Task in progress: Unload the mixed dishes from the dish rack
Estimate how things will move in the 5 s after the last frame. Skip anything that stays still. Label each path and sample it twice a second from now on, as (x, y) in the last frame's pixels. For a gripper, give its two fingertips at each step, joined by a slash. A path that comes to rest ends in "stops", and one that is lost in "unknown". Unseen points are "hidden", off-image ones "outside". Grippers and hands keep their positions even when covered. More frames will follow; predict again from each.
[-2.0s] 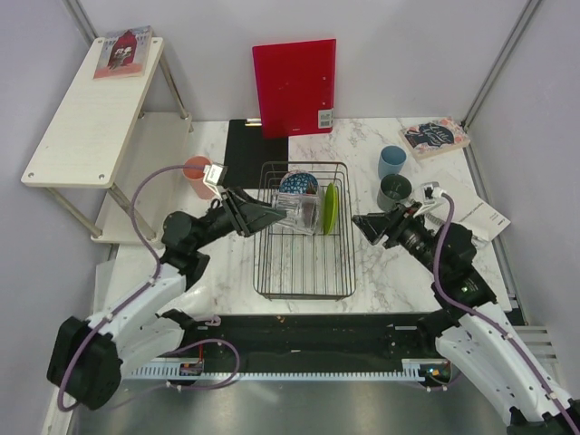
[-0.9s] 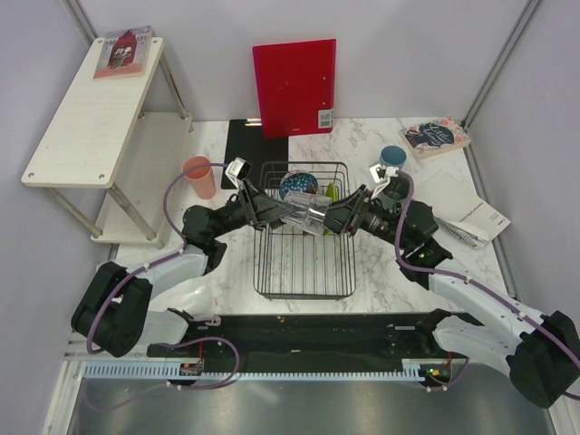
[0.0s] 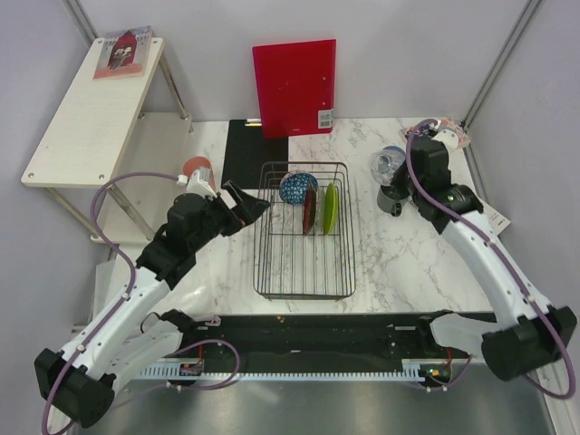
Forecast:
clear glass tumbler: (388, 166) (393, 174) (395, 183) (394, 189) hidden hidden (395, 188) stops
robot's left gripper: (248, 214)/(268, 203) (235, 232)/(258, 221) (235, 237)/(259, 226) (237, 239)/(261, 229) (248, 237)/(273, 229) (277, 208)/(305, 208) (266, 220)/(295, 219) (260, 228)/(289, 228) (258, 236)/(286, 234) (259, 239)/(286, 236) (264, 241)/(289, 236)
robot's right gripper: (398, 174)/(398, 174) (409, 182)/(409, 182) (411, 191)/(411, 191) (400, 180)/(413, 188) (347, 178)/(364, 179) (343, 211)/(360, 210) (329, 199)/(345, 196) (336, 204)/(352, 200) (331, 207)/(347, 205) (332, 220)/(339, 219) (334, 220)/(339, 220)

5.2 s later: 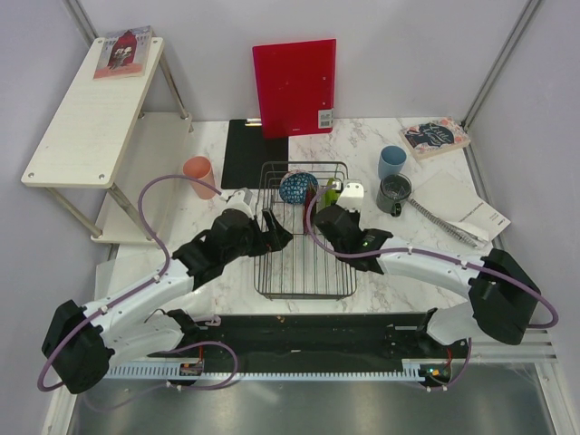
lime green plate: (332, 205) (334, 206) (338, 209) (326, 217) (298, 231) (283, 235) (278, 235) (254, 233) (227, 232) (225, 229) (242, 220)
robot's left gripper: (265, 240)/(290, 235) (266, 240)/(291, 235) (267, 240)/(291, 235) (260, 237)/(285, 232) (252, 215)/(275, 216) (254, 224)/(272, 228) (253, 233)/(259, 234) (240, 233)/(240, 233) (196, 239)/(196, 239) (200, 228)/(200, 228) (227, 220)/(227, 220)
robot's right gripper: (337, 217)/(341, 217) (347, 220)/(349, 220) (356, 222)/(358, 222) (343, 228)/(344, 227) (315, 238)/(316, 238) (307, 238)/(307, 238) (299, 241)/(299, 240) (288, 246)/(306, 239) (303, 236)/(324, 229) (315, 236)/(336, 229) (317, 238)/(339, 230)

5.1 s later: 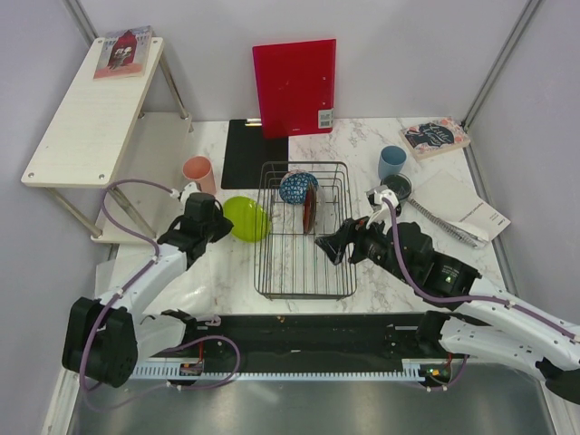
lime green plate: (246, 218) (237, 221) (234, 220) (233, 221) stops
clear glass plate: (320, 209) (320, 209) (320, 209) (320, 209) (320, 209) (320, 209) (320, 209) (324, 207) (340, 206) (347, 206) (348, 207)
red floral plate: (310, 208) (310, 208) (310, 208) (310, 208) (310, 208) (310, 208) (310, 208) (314, 206) (330, 206) (336, 206) (337, 207)
black wire dish rack: (304, 230) (304, 230) (304, 230) (304, 230) (304, 230) (304, 230) (306, 230) (312, 229) (327, 228) (336, 228) (337, 228)
blue patterned bowl: (298, 188) (298, 188) (298, 188) (298, 188) (298, 188) (298, 188) (298, 188) (302, 186) (318, 185) (325, 186) (325, 186)
black clipboard: (256, 154) (256, 154) (256, 154) (256, 154) (256, 154) (256, 154) (256, 154) (257, 154) (265, 157) stops
robot's left gripper: (229, 223)/(229, 223) (223, 227)/(223, 227) (217, 222)/(219, 220) (206, 249)/(226, 229) (212, 229)/(234, 210) (239, 234)/(267, 223) (247, 234)/(265, 227) (264, 233)/(264, 233) (283, 231)/(283, 231) (286, 228)/(300, 227) (270, 218)/(300, 215)
robot's right gripper: (317, 239)/(339, 230) (316, 243)/(338, 234) (315, 245)/(336, 237) (314, 246)/(336, 237) (323, 225)/(350, 219) (347, 223)/(371, 221) (349, 227)/(351, 227) (353, 224)/(353, 224) (370, 224)/(370, 224) (375, 224)/(382, 225) (370, 213)/(390, 215)

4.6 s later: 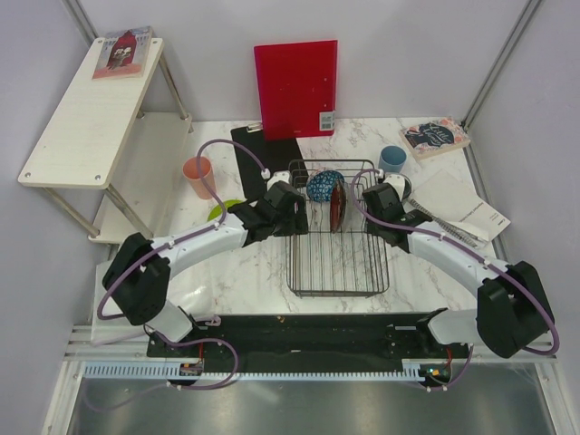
clear glass plate: (348, 207) (348, 207) (348, 207) (347, 207) (346, 207) hidden hidden (349, 181) (335, 188) (300, 216) (289, 225)
robot's left gripper: (282, 228)/(307, 226) (265, 217)/(296, 213) (252, 232)/(281, 229) (247, 237)/(277, 235) (246, 240)/(276, 238) (247, 241)/(277, 239) (251, 244)/(280, 242) (251, 244)/(280, 242) (250, 231)/(278, 229) (251, 224)/(274, 225) (267, 225)/(267, 225)
robot's right gripper: (371, 224)/(384, 225) (369, 197)/(389, 199) (344, 196)/(362, 193) (344, 199)/(361, 195) (351, 201)/(356, 200) (358, 199)/(360, 199) (359, 195)/(361, 194) (370, 183)/(372, 183) (363, 184)/(365, 185) (318, 213)/(319, 213) (310, 219)/(311, 219)

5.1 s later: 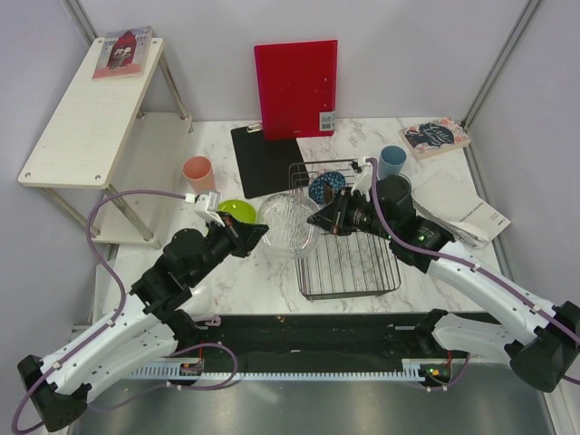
clear glass plate: (288, 226) (254, 216) (238, 219) stops
robot's left gripper: (266, 225)/(266, 225) (233, 220)/(233, 220) (222, 226)/(222, 226) (220, 228)/(220, 228) (210, 236)/(222, 222) (210, 239)/(228, 218) (221, 240)/(242, 225) (221, 245)/(242, 230) (221, 249)/(243, 234) stops
robot's right gripper: (309, 219)/(310, 219) (320, 212)/(346, 212) (325, 215)/(352, 213) (325, 219)/(352, 217) (323, 225)/(349, 223) (328, 217)/(357, 215) (333, 203)/(356, 198) (329, 207)/(350, 200) (338, 213)/(354, 208) (317, 222)/(335, 216) (331, 219)/(344, 216)

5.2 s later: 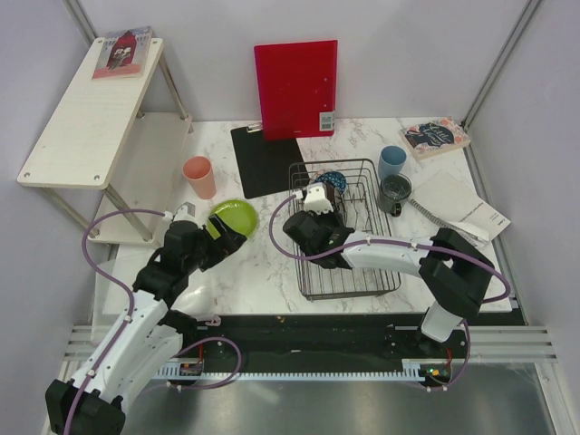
red floral plate: (332, 208) (333, 209) (334, 211) (334, 211) (340, 210) (341, 204) (339, 193) (319, 188) (288, 202) (278, 208) (280, 213)
robot's left gripper: (222, 252)/(244, 237) (223, 252)/(245, 237) (239, 252)/(259, 241) (271, 238)/(292, 230) (299, 226)/(299, 226) (304, 219)/(304, 219) (280, 220)/(306, 213) (256, 197)/(282, 192) (250, 209)/(274, 209) (257, 213)/(266, 213) (261, 209)/(261, 209)
robot's right gripper: (335, 215)/(342, 214) (343, 215)/(343, 215) (344, 218)/(344, 218) (344, 218)/(344, 218) (347, 218)/(347, 218) (353, 214)/(353, 214) (357, 205)/(357, 205) (367, 187)/(367, 187) (305, 212)/(305, 212) (300, 213)/(300, 213) (296, 211)/(304, 211)

